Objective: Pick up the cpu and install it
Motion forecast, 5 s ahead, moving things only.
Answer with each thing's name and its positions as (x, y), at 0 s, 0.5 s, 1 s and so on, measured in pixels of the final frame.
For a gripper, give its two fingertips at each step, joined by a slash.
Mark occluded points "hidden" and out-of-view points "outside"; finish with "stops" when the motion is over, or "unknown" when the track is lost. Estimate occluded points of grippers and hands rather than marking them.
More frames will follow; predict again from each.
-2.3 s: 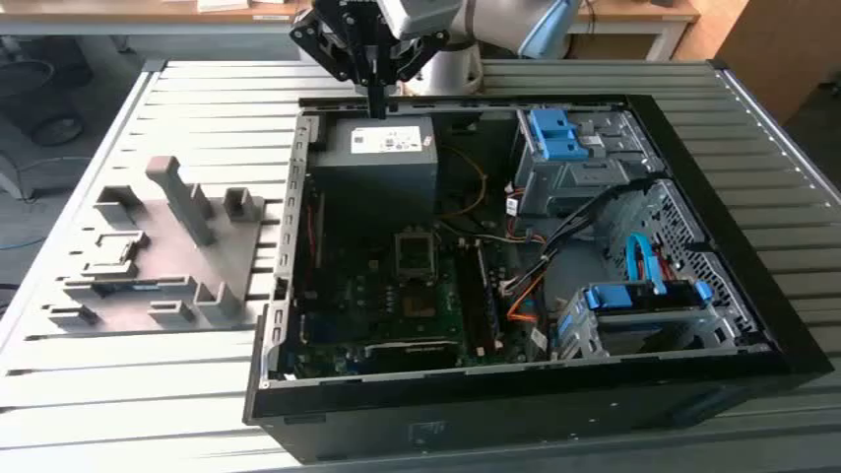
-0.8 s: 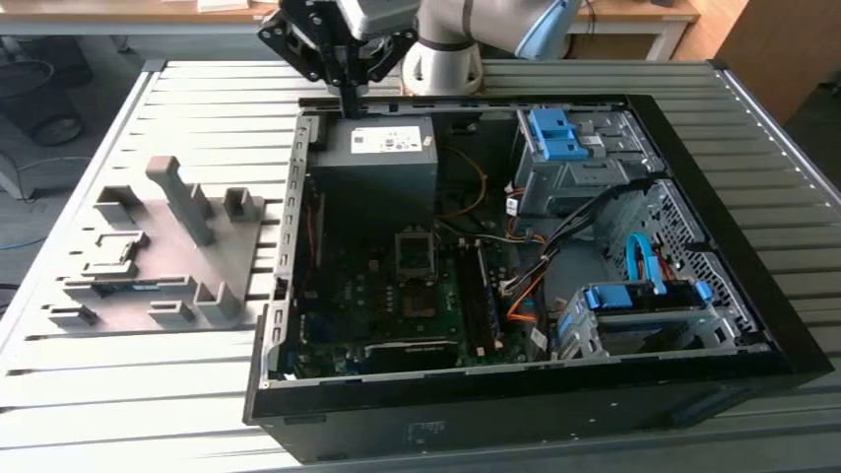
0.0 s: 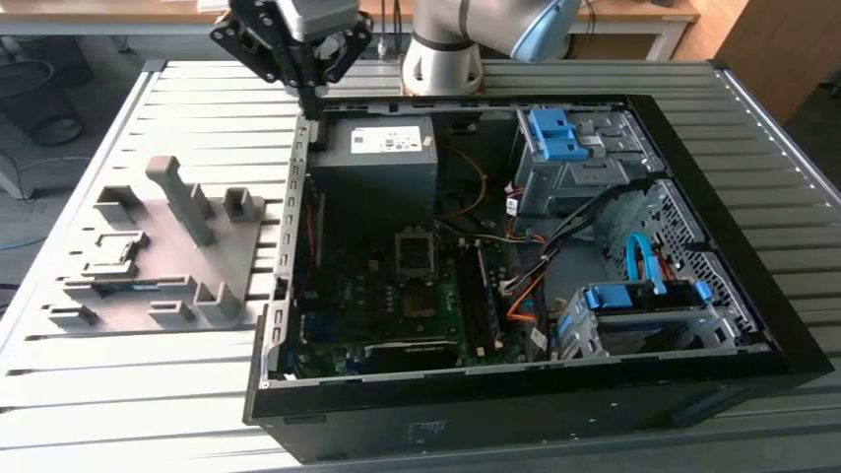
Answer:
gripper: (317, 119)/(317, 119) (293, 120)/(293, 120) (269, 121)/(269, 121) (245, 122)/(245, 122) (221, 124)/(221, 124) (198, 125)/(198, 125) (178, 126)/(178, 126) (158, 127)/(158, 127) (139, 129)/(138, 129) (119, 130)/(119, 130) (103, 133)/(103, 133)

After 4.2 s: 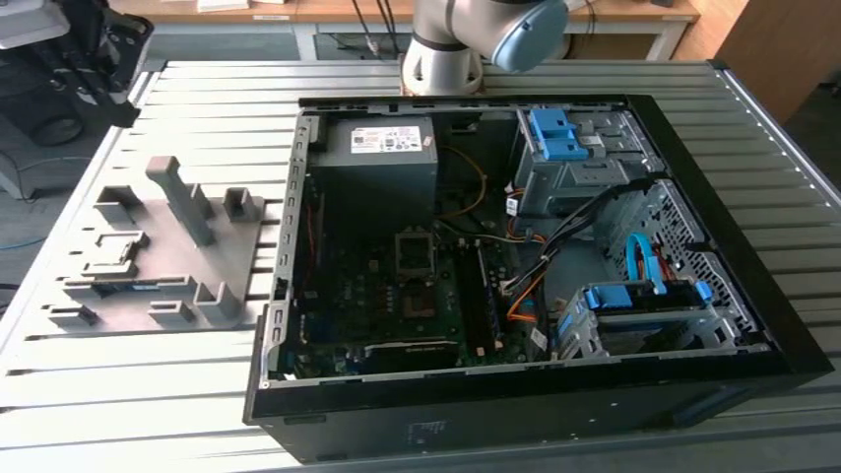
gripper: (131, 129)/(131, 129) (113, 131)/(113, 131) (95, 134)/(94, 134) (82, 140)/(82, 140) (81, 143)/(80, 143) (81, 143)/(80, 143) (81, 145)/(81, 145) (84, 149)/(83, 149) (84, 151)/(84, 151) (85, 155)/(85, 155) (86, 160)/(86, 160)

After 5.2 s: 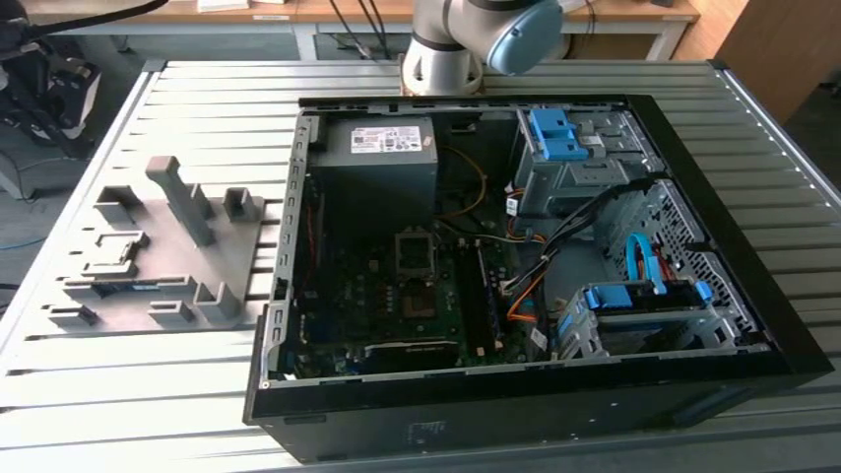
gripper: (87, 161)/(86, 161) (87, 164)/(87, 164) (88, 167)/(88, 167) (89, 171)/(89, 171) (92, 175)/(91, 175) (95, 179)/(94, 179) (97, 182)/(97, 182) (100, 186)/(99, 186) (101, 189)/(101, 189) stops

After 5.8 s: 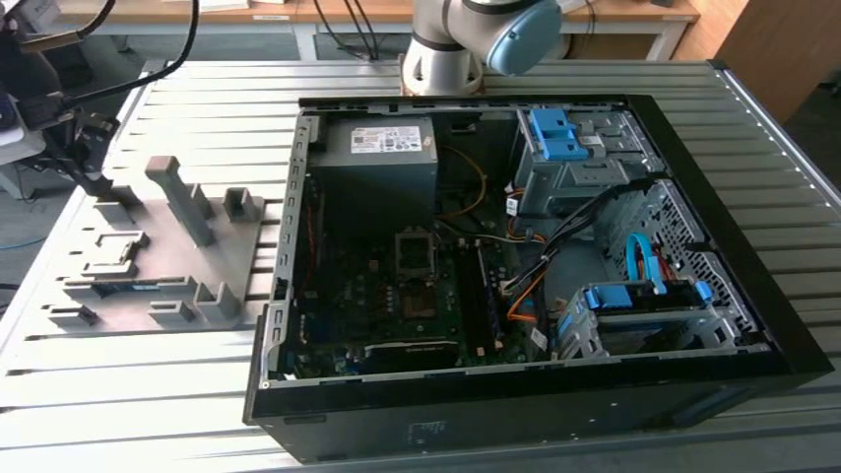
gripper: (107, 198)/(106, 198) (108, 202)/(108, 202) (106, 206)/(105, 206) (104, 211)/(104, 211) (103, 214)/(103, 214) (97, 215)/(97, 215) (96, 219)/(96, 219) (101, 222)/(101, 222) (105, 226)/(105, 226) (106, 231)/(106, 231) (105, 236)/(105, 236)

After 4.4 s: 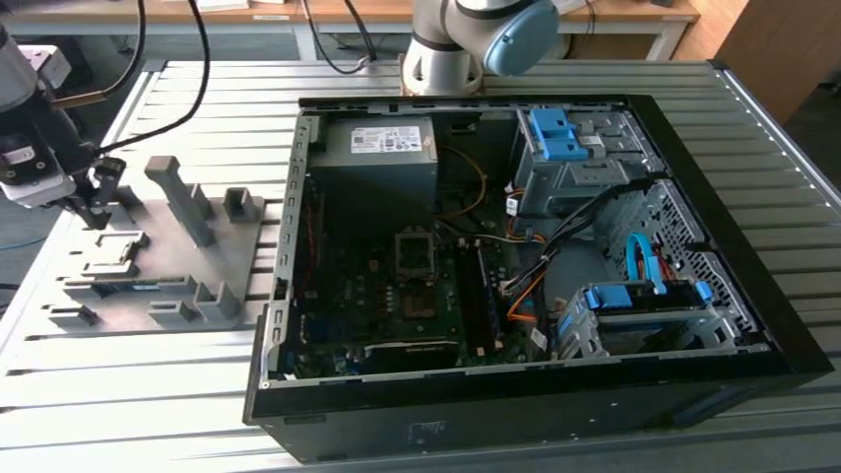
gripper: (106, 230)/(106, 230) (105, 235)/(105, 235) (105, 238)/(104, 238) (108, 242)/(108, 242) (110, 244)/(109, 244) (110, 244)/(110, 244) (110, 244)/(110, 244) (115, 244)/(104, 245) (124, 243)/(95, 245) (129, 242)/(87, 245) (129, 245)/(88, 248)

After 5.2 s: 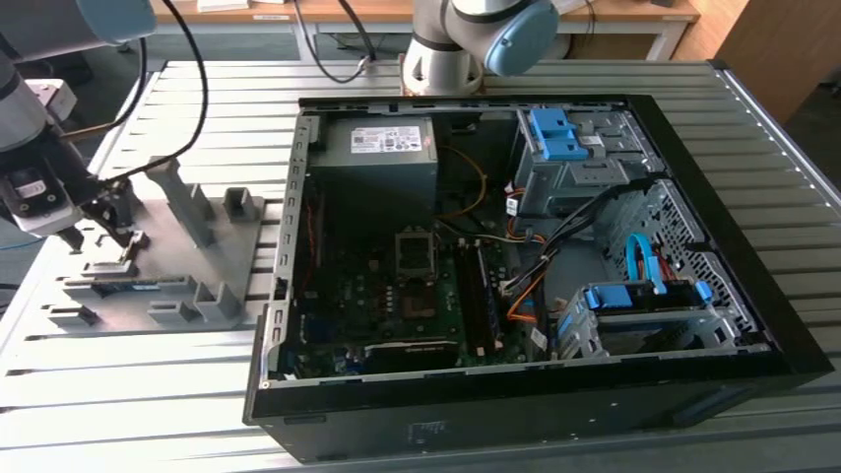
gripper: (130, 248)/(89, 251) (134, 252)/(93, 255) (138, 256)/(98, 259) (141, 258)/(100, 261) (141, 258)/(101, 261) (140, 259)/(103, 261) (137, 259)/(106, 262) (137, 259)/(106, 262) (137, 258)/(105, 261) stops

